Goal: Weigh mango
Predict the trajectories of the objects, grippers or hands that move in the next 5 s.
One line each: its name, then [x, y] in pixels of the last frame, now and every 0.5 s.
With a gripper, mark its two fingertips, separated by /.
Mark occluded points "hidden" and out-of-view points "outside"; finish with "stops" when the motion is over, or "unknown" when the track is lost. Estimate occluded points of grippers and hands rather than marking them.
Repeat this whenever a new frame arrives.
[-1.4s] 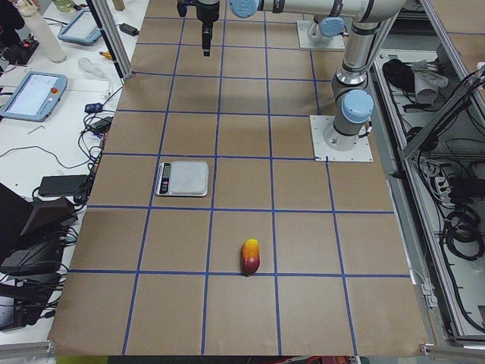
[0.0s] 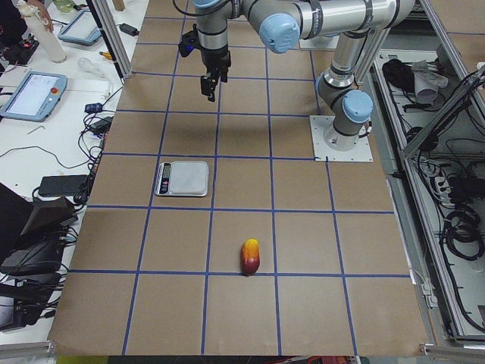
red and yellow mango: [250, 257] [250, 257] [250, 257] [250, 257] [250, 257] [250, 257] [246, 254] [223, 227] [200, 201] [183, 181] [182, 178]
black two-finger gripper: [211, 101]/[224, 83] [223, 170]/[245, 154] [229, 211]/[256, 199] [231, 231]/[260, 224] [233, 252]/[264, 250] [235, 262]/[264, 262] [235, 258]/[259, 258] [211, 231]/[235, 231] [187, 204]/[211, 204] [170, 184]/[194, 184] [169, 181]/[193, 180]

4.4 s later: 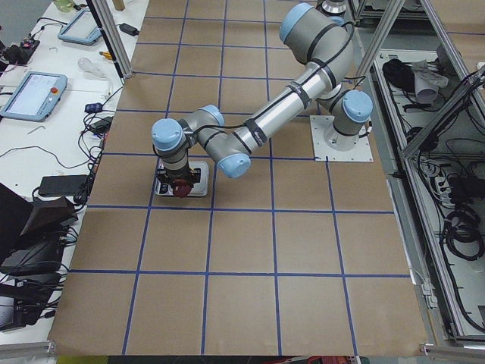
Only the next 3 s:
black two-finger gripper: [170, 185]/[194, 185] [169, 182]/[193, 181] [169, 178]/[192, 176] [166, 172]/[192, 169] [179, 150]/[204, 143] [202, 119]/[222, 106] [223, 91]/[238, 72]

